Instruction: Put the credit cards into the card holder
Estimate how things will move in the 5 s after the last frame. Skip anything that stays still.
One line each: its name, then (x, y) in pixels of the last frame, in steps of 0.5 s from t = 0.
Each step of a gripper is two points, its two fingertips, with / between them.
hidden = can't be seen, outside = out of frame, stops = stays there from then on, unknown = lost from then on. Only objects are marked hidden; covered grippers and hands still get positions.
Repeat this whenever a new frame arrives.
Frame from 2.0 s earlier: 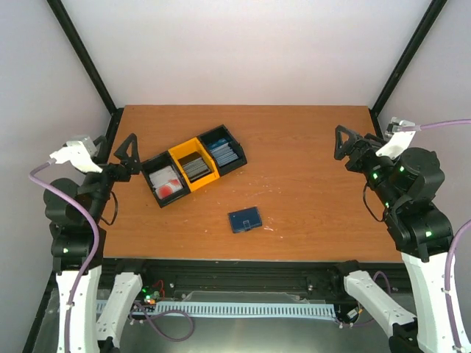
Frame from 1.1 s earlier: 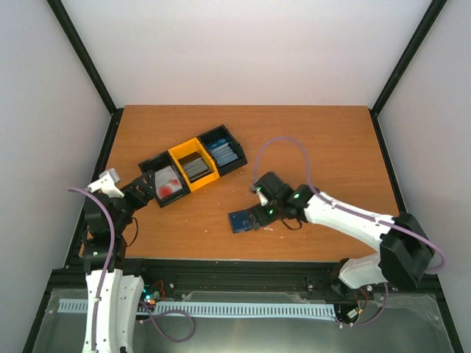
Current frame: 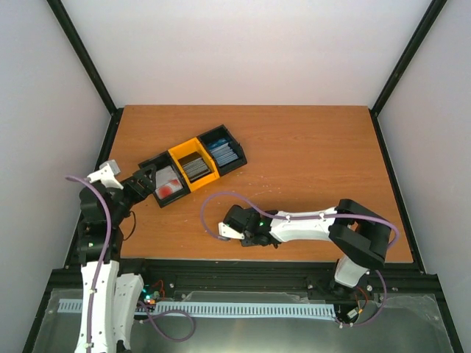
blue card holder: hidden (234, 211) (233, 209) (238, 212) (242, 214) (243, 215) (243, 214) (245, 213) (247, 213) (247, 212) (243, 210)
robot's left gripper: (135, 177)/(154, 166) (139, 176)/(158, 167) (160, 184)/(175, 177) (189, 199)/(204, 191) (204, 207)/(216, 199) (212, 211)/(222, 204) (219, 215)/(229, 208) (220, 213)/(230, 207) (221, 213)/(231, 207) (222, 212)/(232, 206) (232, 211)/(240, 206)
robot's right gripper: (245, 230)/(244, 222) (235, 217)/(235, 215) (235, 208)/(236, 208) (246, 198)/(262, 202) (241, 208)/(257, 205) (240, 211)/(252, 208) (244, 212)/(250, 211) (245, 211)/(246, 211) (246, 211)/(257, 209) (247, 212)/(259, 209) (243, 209)/(249, 208)

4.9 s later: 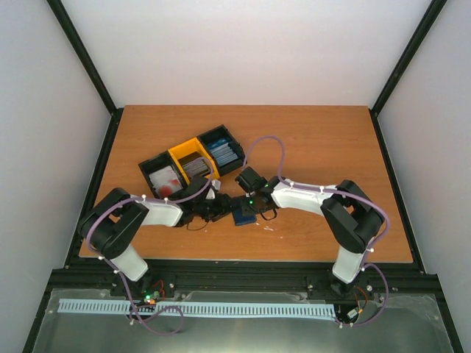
blue card holder: (244, 210) (238, 210) (234, 209) (234, 210) (235, 211) (232, 213) (232, 211) (227, 205) (228, 205) (230, 206) (233, 208)
robot's left gripper: (230, 212)/(239, 206) (233, 213)/(237, 209) (231, 210)/(233, 209) (231, 209)/(233, 207) (232, 211)/(234, 210) (228, 212)/(230, 212) (228, 211)/(230, 210) (224, 208)/(225, 208) (222, 206)/(224, 205) (227, 206)/(229, 206) (229, 208)/(231, 207)
robot's right gripper: (244, 210)/(250, 208) (239, 209)/(245, 209) (246, 211)/(255, 210) (239, 209)/(247, 207) (235, 208)/(241, 206) (233, 209)/(238, 208) (233, 208)/(241, 206) (240, 207)/(241, 207) (246, 202)/(258, 198) (240, 210)/(248, 207) (242, 206)/(244, 206)

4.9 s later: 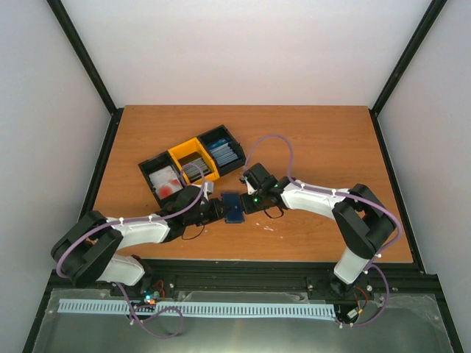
robot's left gripper: (229, 208)/(231, 207) (222, 210)/(235, 204) (217, 210)/(236, 203) (221, 208)/(237, 203) (221, 209)/(231, 206) (209, 213)/(222, 210) (219, 209)/(222, 208) stops
robot's right gripper: (243, 206)/(245, 205) (245, 206)/(245, 206) (245, 205)/(246, 205) (244, 204)/(245, 203) (249, 200)/(253, 199) (251, 200)/(264, 197) (246, 191)/(257, 188) (238, 208)/(243, 207) (234, 211)/(243, 209) (239, 216)/(249, 214) (234, 216)/(244, 215)

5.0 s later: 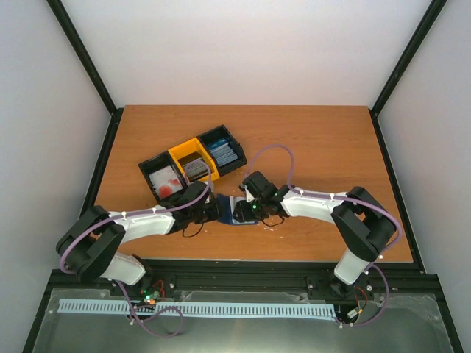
robot's left gripper: (222, 210)/(223, 209) (222, 212)/(223, 211) (222, 212)/(223, 212) (222, 212)/(223, 212) (223, 212)/(224, 212) (223, 212)/(224, 212) (219, 212)/(225, 210) (211, 211)/(216, 209) (223, 212)/(224, 212) stops
robot's right gripper: (233, 216)/(243, 215) (225, 210)/(234, 211) (229, 204)/(233, 206) (245, 201)/(246, 201) (248, 211)/(249, 211) (235, 212)/(239, 213) (230, 213)/(240, 211) (227, 213)/(238, 208) (227, 213)/(238, 208) (234, 213)/(247, 208) (236, 207)/(251, 203)

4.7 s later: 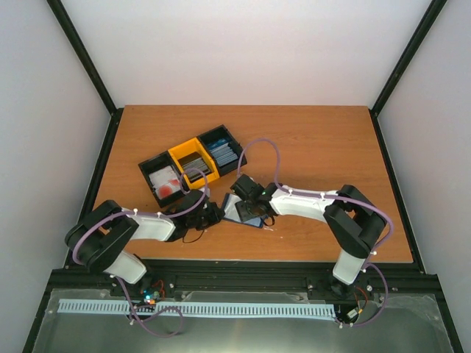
robot's left gripper: (223, 213)/(224, 212) (224, 213)/(225, 212) (215, 203)/(218, 201) (175, 170)/(181, 165) (170, 162)/(179, 163) (166, 180)/(177, 185) (162, 178)/(171, 182) (166, 180)/(174, 183) (169, 182)/(176, 184) (168, 182)/(176, 185) (172, 184)/(177, 187)

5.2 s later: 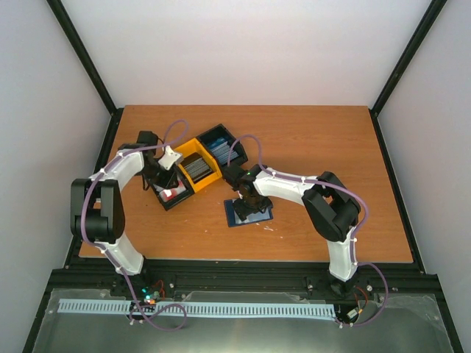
robot's left gripper: (173, 184)/(178, 186) (177, 187)/(181, 189) (179, 189)/(183, 191) (178, 186)/(187, 189) (179, 180)/(189, 184) (170, 182)/(179, 185) (173, 184)/(180, 187) (177, 186)/(183, 188) (171, 187)/(180, 191) stops

